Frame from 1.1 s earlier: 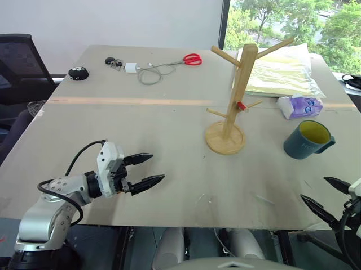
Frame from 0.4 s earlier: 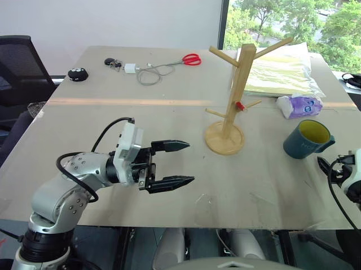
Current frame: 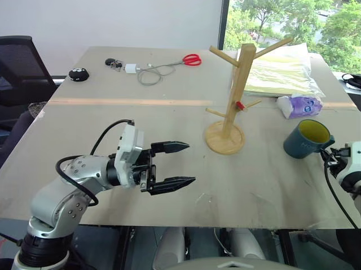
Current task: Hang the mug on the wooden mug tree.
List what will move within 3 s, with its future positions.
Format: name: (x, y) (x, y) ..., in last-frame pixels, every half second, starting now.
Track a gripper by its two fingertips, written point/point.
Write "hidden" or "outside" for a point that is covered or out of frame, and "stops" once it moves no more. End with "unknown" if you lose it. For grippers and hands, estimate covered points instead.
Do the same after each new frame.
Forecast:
teal mug with yellow interior: (307, 140) (305, 137) (296, 135) (284, 134) (251, 130) (230, 125) (221, 116)
left gripper: (190, 146)/(196, 178) (188, 151)/(195, 184) (190, 144)/(197, 180) (179, 127)/(190, 156) (167, 122)/(181, 150) (161, 125)/(174, 151) (155, 134)/(169, 158)
right gripper: (321, 147)/(319, 150) (315, 143)/(312, 146) (313, 136)/(311, 138) (304, 128)/(302, 132) (274, 115)/(271, 119) (251, 109)/(250, 112) (242, 103)/(241, 107)

